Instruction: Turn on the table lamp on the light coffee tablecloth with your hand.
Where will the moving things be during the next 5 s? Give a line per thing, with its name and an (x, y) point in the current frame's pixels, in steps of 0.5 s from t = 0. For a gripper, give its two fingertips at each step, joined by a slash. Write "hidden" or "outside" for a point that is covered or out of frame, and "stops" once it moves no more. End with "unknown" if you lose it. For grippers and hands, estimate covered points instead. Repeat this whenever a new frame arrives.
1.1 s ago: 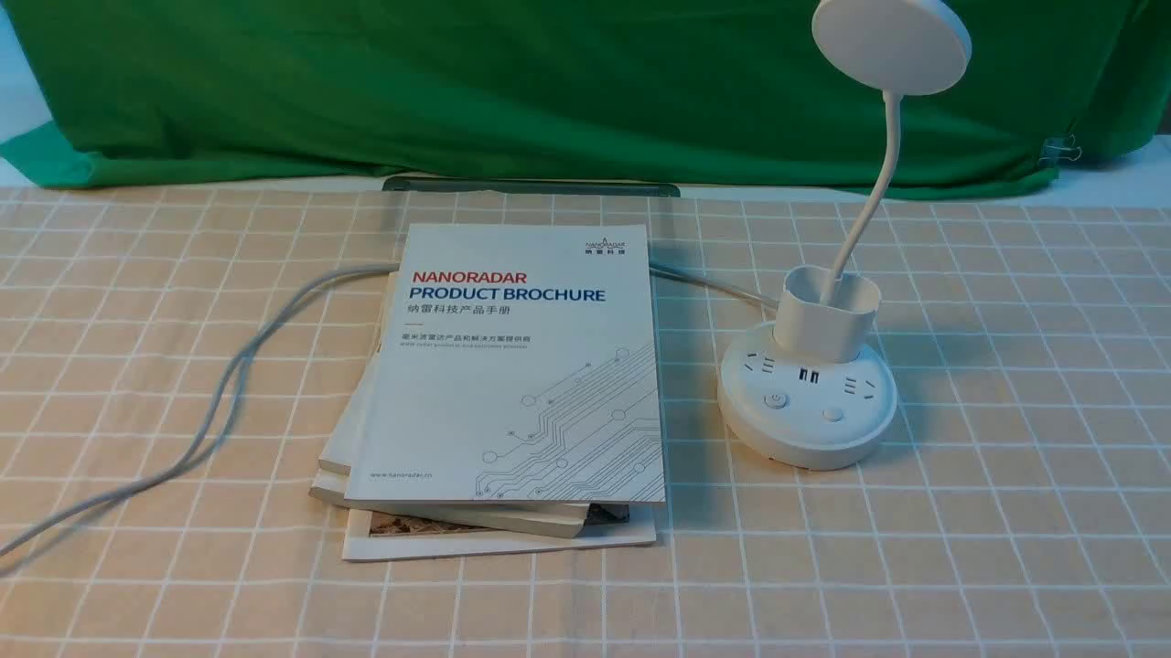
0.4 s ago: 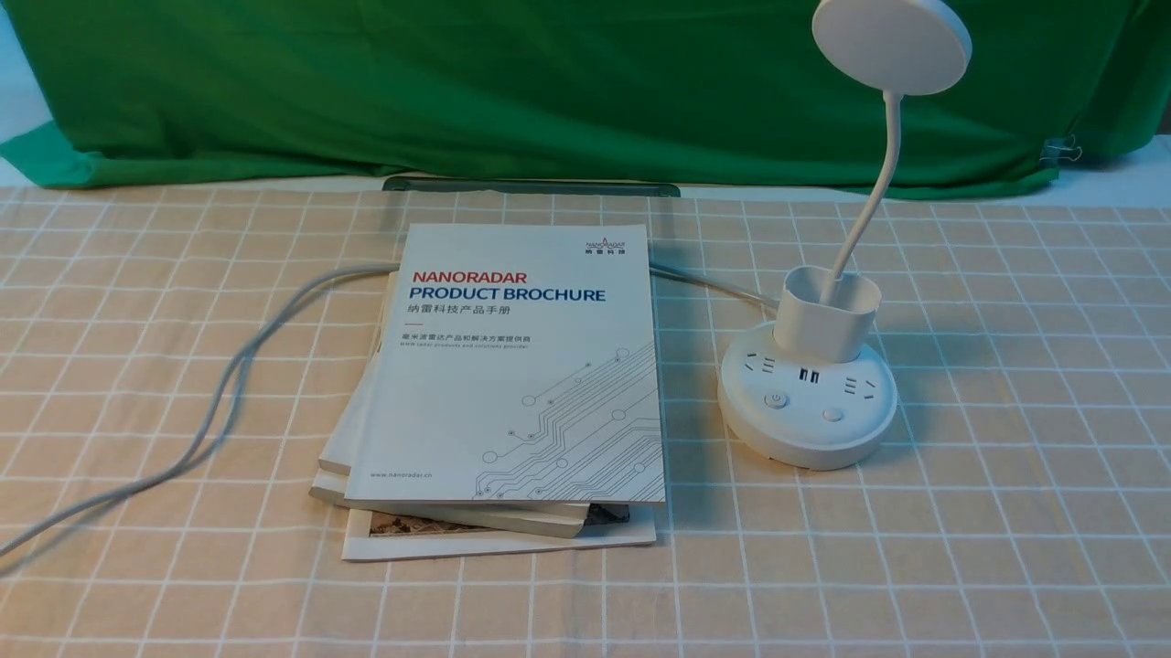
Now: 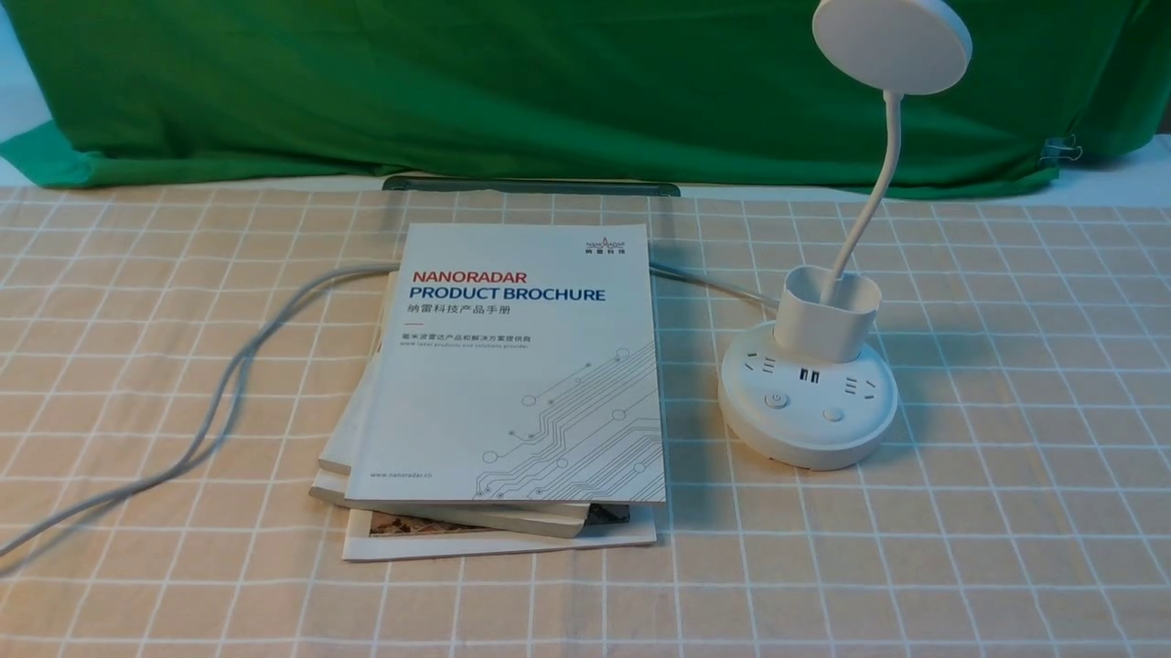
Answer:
robot's right gripper: outside outside outside outside outside (966, 351)/(969, 350) (877, 395)/(880, 394) (843, 405)/(846, 404) (840, 407)/(843, 406) (827, 412)/(830, 410) (819, 412)/(822, 410)

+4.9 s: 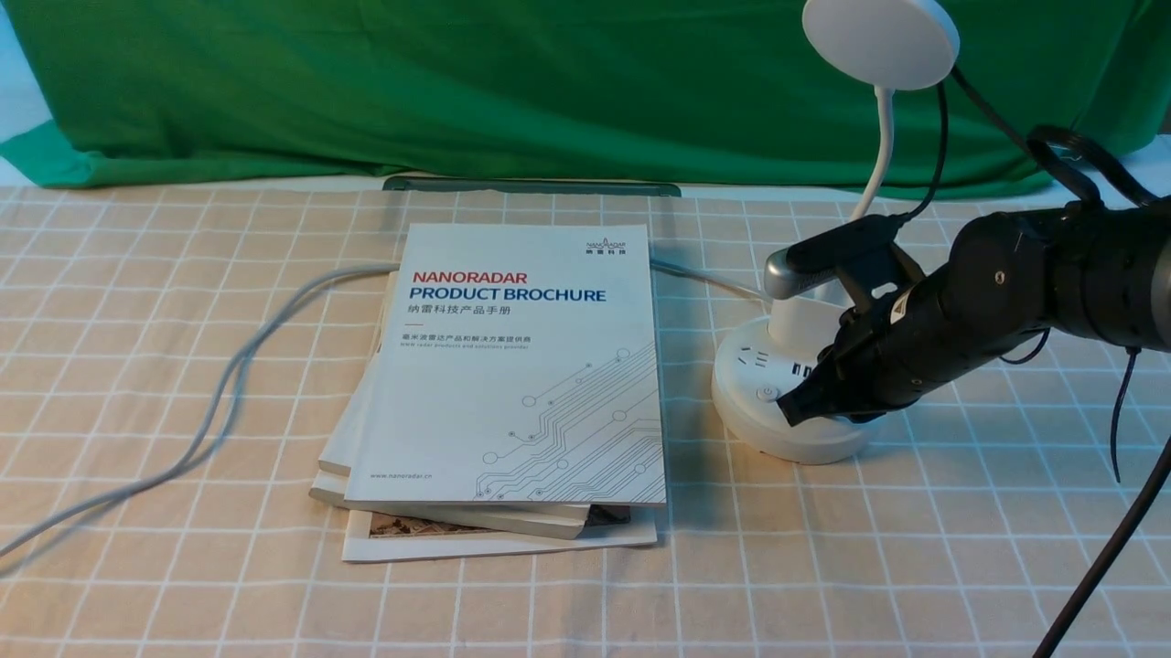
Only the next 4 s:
robot's right gripper: (816, 411)/(820, 410) (921, 379)/(926, 378) outside outside outside outside outside stops

